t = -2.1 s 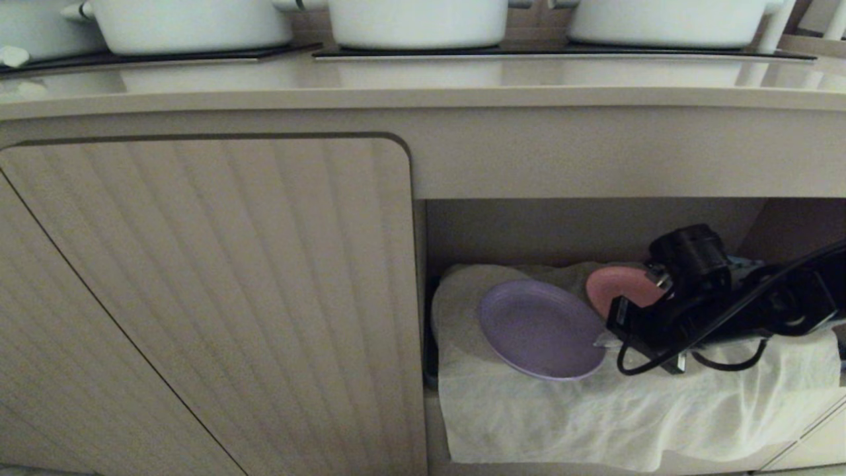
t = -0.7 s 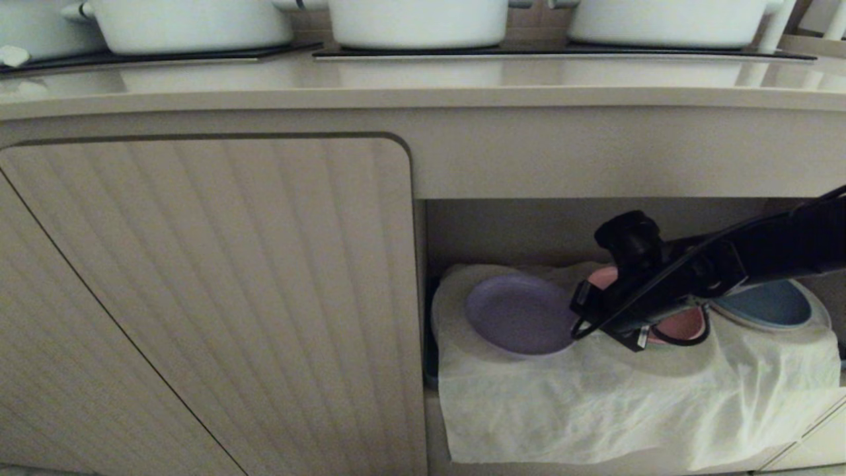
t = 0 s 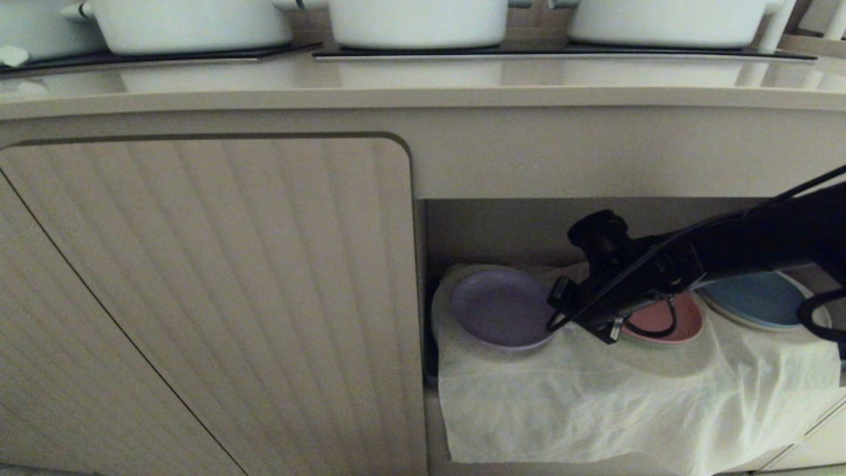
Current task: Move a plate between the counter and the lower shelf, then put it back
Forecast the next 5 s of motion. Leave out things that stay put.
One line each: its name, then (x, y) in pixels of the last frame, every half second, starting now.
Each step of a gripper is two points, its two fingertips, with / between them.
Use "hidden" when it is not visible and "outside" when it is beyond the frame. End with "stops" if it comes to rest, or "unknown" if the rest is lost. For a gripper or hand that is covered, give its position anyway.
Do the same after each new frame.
robot's right gripper: (557, 324)/(560, 326) (553, 324)/(556, 325) (551, 323)/(553, 325) (545, 327)/(548, 329) (544, 329)/(546, 331) (533, 325)/(562, 344) (528, 318)/(570, 347) (531, 321)/(580, 354) (539, 325)/(593, 359) (552, 343)/(613, 376) (573, 368)/(642, 401)

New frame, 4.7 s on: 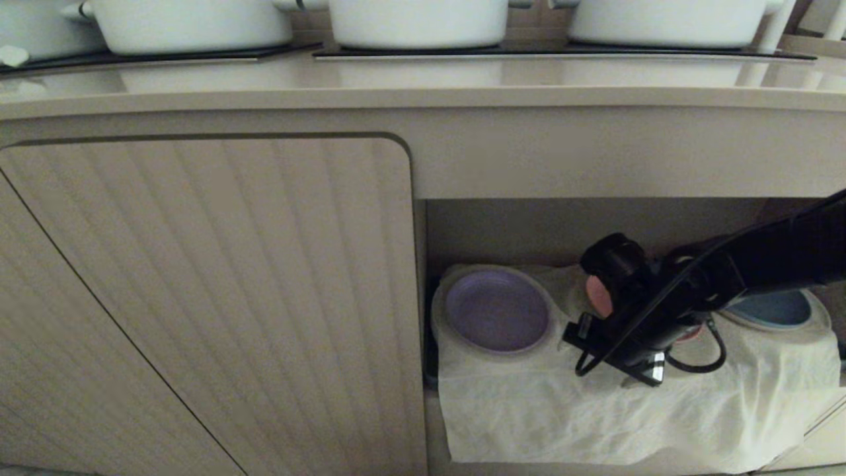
robot's right gripper: (561, 355)/(625, 388) (585, 380)/(658, 415) (644, 427)/(680, 444) (702, 460)/(706, 461) (738, 451)/(741, 452) (758, 424)/(762, 424) (783, 400)/(786, 400) outside outside outside outside

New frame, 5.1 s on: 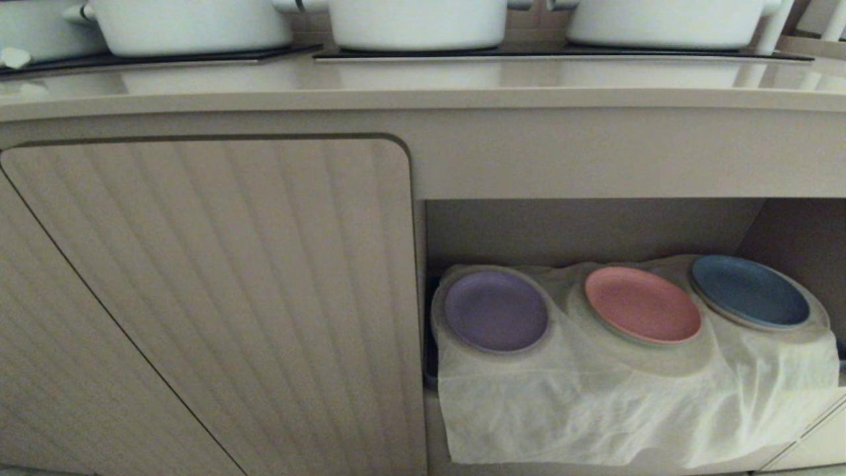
robot's right gripper: outside outside outside outside outside outside outside outside outside (631, 426)/(632, 425) (594, 383)/(595, 383)

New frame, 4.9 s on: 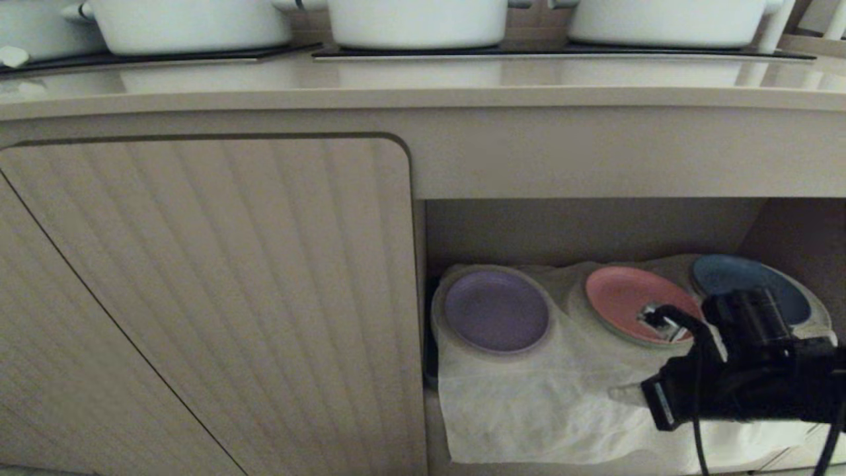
robot's right gripper: (610, 399)/(612, 398) (572, 373)/(574, 373) (562, 364)/(576, 367) (556, 357)/(594, 362) (533, 325)/(578, 339) (521, 318)/(566, 332) (513, 314)/(559, 330) (514, 314)/(554, 328) (531, 319)/(536, 321) (534, 322)/(536, 322) (537, 325)/(539, 325)

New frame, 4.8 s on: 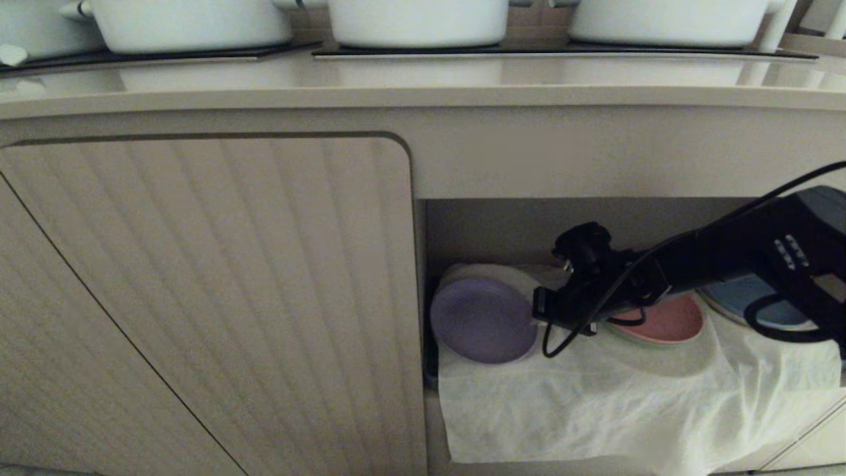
purple plate: (484, 320) (495, 329) (505, 338) (517, 347) (533, 362) (549, 377) (579, 403) (611, 430) (638, 471) (653, 475) (655, 475)
robot's right gripper: (535, 324)/(537, 325) (540, 323)/(541, 324) (556, 337)/(557, 337) (574, 352)/(576, 352) (588, 359)/(590, 359) (615, 382)/(617, 383) (650, 409)/(652, 410) (695, 442)/(698, 443) outside outside outside

